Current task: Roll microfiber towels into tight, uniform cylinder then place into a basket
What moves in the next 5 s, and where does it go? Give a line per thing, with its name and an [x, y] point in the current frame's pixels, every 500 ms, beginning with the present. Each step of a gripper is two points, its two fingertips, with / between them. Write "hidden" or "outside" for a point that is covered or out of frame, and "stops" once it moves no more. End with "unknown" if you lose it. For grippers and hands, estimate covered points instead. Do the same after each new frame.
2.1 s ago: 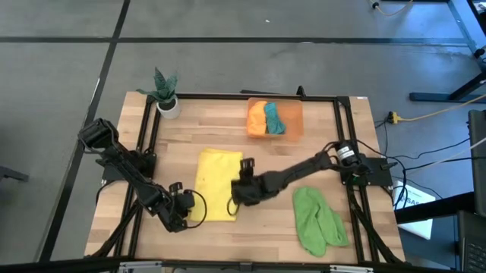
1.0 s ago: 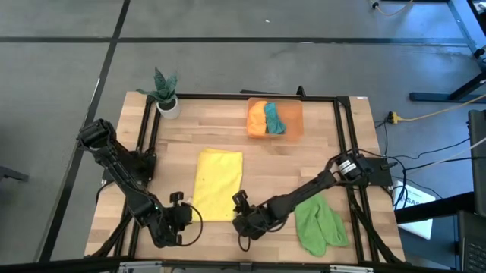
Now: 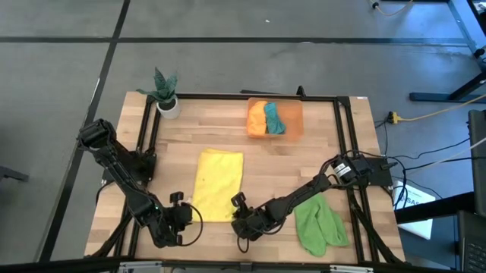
yellow microfiber towel: [217, 187] [216, 186] [213, 185] [210, 182] [210, 182] [210, 186] [208, 187] [207, 189] [206, 190] [205, 193] [204, 195]
robot's left gripper: [191, 219]/[191, 223] [191, 219]/[191, 223] [191, 220]/[191, 224] [191, 220]/[191, 225] [189, 218]/[189, 223] [182, 210]/[183, 214] [183, 209]/[184, 213] [188, 211]/[189, 214] [188, 211]/[189, 214] [188, 210]/[189, 214] [185, 214]/[185, 218]
robot's right gripper: [234, 213]/[234, 213] [230, 212]/[230, 212] [216, 204]/[216, 204] [203, 204]/[203, 204] [203, 204]/[203, 204] [209, 210]/[209, 210] [209, 210]/[208, 210] [198, 202]/[198, 202] [198, 207]/[198, 207] [193, 214]/[193, 214] [191, 217]/[191, 217]

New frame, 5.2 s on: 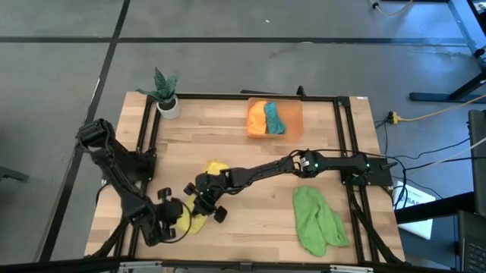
yellow microfiber towel: [204, 196] [203, 196] [203, 196] [203, 197] [203, 197] [203, 197] [203, 197] [205, 197] [207, 197] [214, 197] [220, 198]
robot's left gripper: [180, 212]/[180, 216] [176, 209]/[177, 213] [176, 209]/[177, 213] [176, 209]/[177, 213] [176, 209]/[177, 213] [176, 209]/[177, 213] [176, 210]/[177, 214] [187, 214]/[187, 219] [197, 211]/[197, 215] [205, 215]/[206, 219] [214, 212]/[214, 216]
robot's right gripper: [192, 217]/[191, 217] [191, 214]/[191, 214] [192, 217]/[191, 216] [191, 221]/[187, 216] [188, 218]/[183, 212] [185, 219]/[180, 213] [194, 214]/[190, 207] [209, 224]/[206, 217] [215, 226]/[212, 219] [219, 229]/[216, 222] [230, 231]/[227, 223]

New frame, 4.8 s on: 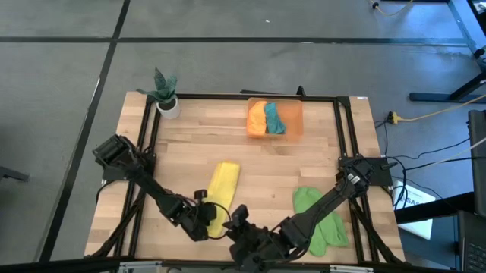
robot's left gripper: [213, 212]/[213, 216] [212, 216]/[212, 220] [198, 224]/[196, 228] [198, 222]/[196, 226] [198, 221]/[197, 225] [198, 221]/[197, 226] [198, 221]/[197, 226] [195, 221]/[194, 226] [195, 219]/[194, 223] [198, 221]/[197, 225] [197, 224]/[196, 228]
robot's right gripper: [225, 232]/[223, 225] [234, 234]/[231, 227] [226, 233]/[222, 227] [223, 233]/[219, 227] [220, 230]/[216, 224] [221, 228]/[217, 223] [221, 223]/[219, 221] [218, 224]/[218, 224] stops

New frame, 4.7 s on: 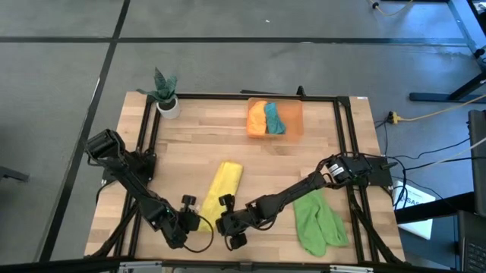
robot's left gripper: [197, 220]/[196, 224] [196, 225]/[195, 229] [194, 233]/[194, 237] [196, 231]/[195, 236] [198, 225]/[197, 231] [195, 227]/[194, 233] [202, 230]/[200, 236] [200, 223]/[199, 229] [200, 222]/[199, 227] stops
robot's right gripper: [217, 224]/[217, 224] [218, 222]/[218, 222] [217, 222]/[217, 222] [217, 221]/[217, 221] [216, 220]/[216, 220] [222, 227]/[222, 227] [219, 219]/[219, 219] [215, 215]/[216, 214] [212, 215]/[212, 215] [214, 217]/[214, 216] [227, 225]/[227, 225]

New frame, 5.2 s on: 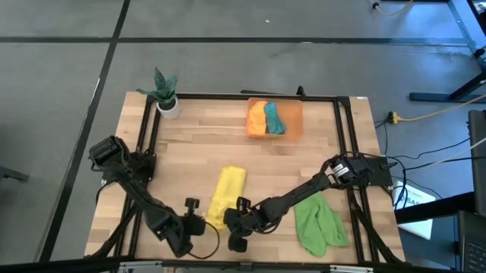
yellow microfiber towel: [226, 197] [229, 191] [234, 191] [239, 191] [243, 191] [246, 190] [246, 190] [246, 190] [247, 187] [249, 184] [251, 179]
robot's left gripper: [202, 224]/[202, 224] [208, 215]/[208, 215] [211, 211]/[211, 211] [215, 206]/[215, 206] [214, 208]/[214, 208] [219, 205]/[219, 205] [219, 204]/[219, 204] [219, 204]/[219, 204] [219, 204]/[219, 204] [221, 200]/[221, 200] [228, 191]/[228, 191]
robot's right gripper: [229, 228]/[229, 227] [230, 223]/[230, 223] [237, 218]/[237, 218] [239, 219]/[239, 219] [240, 218]/[240, 218] [243, 218]/[243, 218] [241, 225]/[243, 218] [237, 223]/[239, 216] [234, 216]/[236, 212] [240, 207]/[241, 206] [249, 201]/[249, 200]

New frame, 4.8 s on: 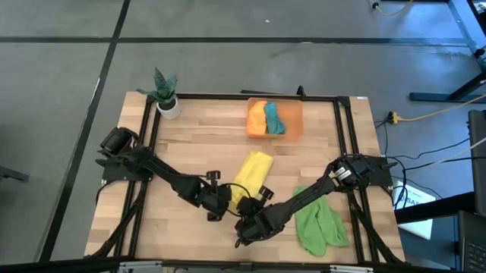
yellow microfiber towel: [250, 181] [253, 176] [256, 170] [258, 167] [255, 168] [243, 180] [232, 196] [232, 196] [232, 196] [232, 199] [232, 202]
robot's left gripper: [225, 195]/[225, 195] [230, 186]/[230, 186] [232, 181]/[232, 181] [232, 174]/[232, 178] [214, 166]/[215, 170] [193, 162]/[195, 166] [191, 168]/[192, 172] stops
robot's right gripper: [246, 203]/[247, 203] [253, 195]/[253, 195] [257, 190]/[257, 190] [257, 191]/[257, 191] [258, 192]/[258, 192] [246, 205]/[246, 204] [243, 221]/[243, 221] [243, 223]/[244, 218] [244, 219]/[245, 211] [242, 212]/[243, 205] [241, 221]/[241, 213]

